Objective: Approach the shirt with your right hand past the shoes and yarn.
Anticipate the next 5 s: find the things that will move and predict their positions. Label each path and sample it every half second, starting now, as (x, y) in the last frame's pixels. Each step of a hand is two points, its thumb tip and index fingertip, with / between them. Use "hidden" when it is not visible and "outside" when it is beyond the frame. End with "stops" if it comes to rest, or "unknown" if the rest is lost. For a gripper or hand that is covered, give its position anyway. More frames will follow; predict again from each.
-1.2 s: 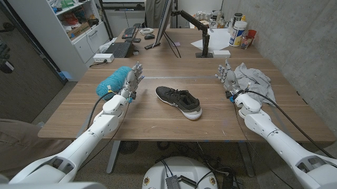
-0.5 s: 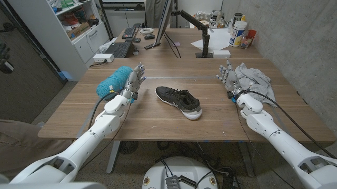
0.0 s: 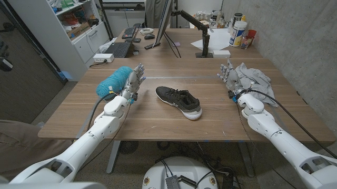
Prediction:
right robot hand: (229, 59)/(222, 65) (228, 58)/(223, 62) (225, 58)/(223, 61) (222, 57)/(224, 60) (219, 58)/(223, 58) (216, 59)/(223, 56) (215, 60)/(222, 54) (216, 61)/(223, 53) (216, 63)/(224, 53) (219, 64)/(227, 54) (222, 64)/(230, 55)
gloved human hand: (1, 45)/(4, 41) (1, 43)/(4, 40) (1, 44)/(3, 39) (1, 44)/(3, 39) (1, 46)/(4, 39) (1, 47)/(6, 40) (2, 46)/(8, 40) (5, 46)/(13, 40) (9, 45)/(17, 40) (14, 46)/(23, 40) (20, 47)/(28, 41)

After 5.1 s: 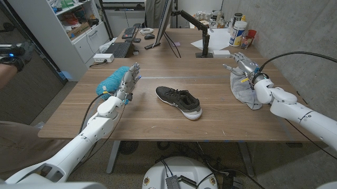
right robot hand: (223, 65)/(230, 55) (226, 66)/(233, 56) (229, 66)/(237, 58) (232, 67)/(241, 59) (233, 68)/(242, 60) (234, 70)/(243, 62) (234, 72)/(244, 64) (235, 74)/(245, 65) (237, 75)/(247, 67) (239, 75)/(248, 67) (241, 77)/(249, 68)
gloved human hand: (21, 47)/(29, 41) (26, 48)/(35, 42) (31, 49)/(40, 44) (34, 50)/(43, 45) (37, 51)/(47, 47) (39, 53)/(49, 49) (41, 54)/(51, 50) (44, 56)/(53, 52) (46, 56)/(55, 53) (47, 57)/(57, 53) (49, 58)/(58, 55)

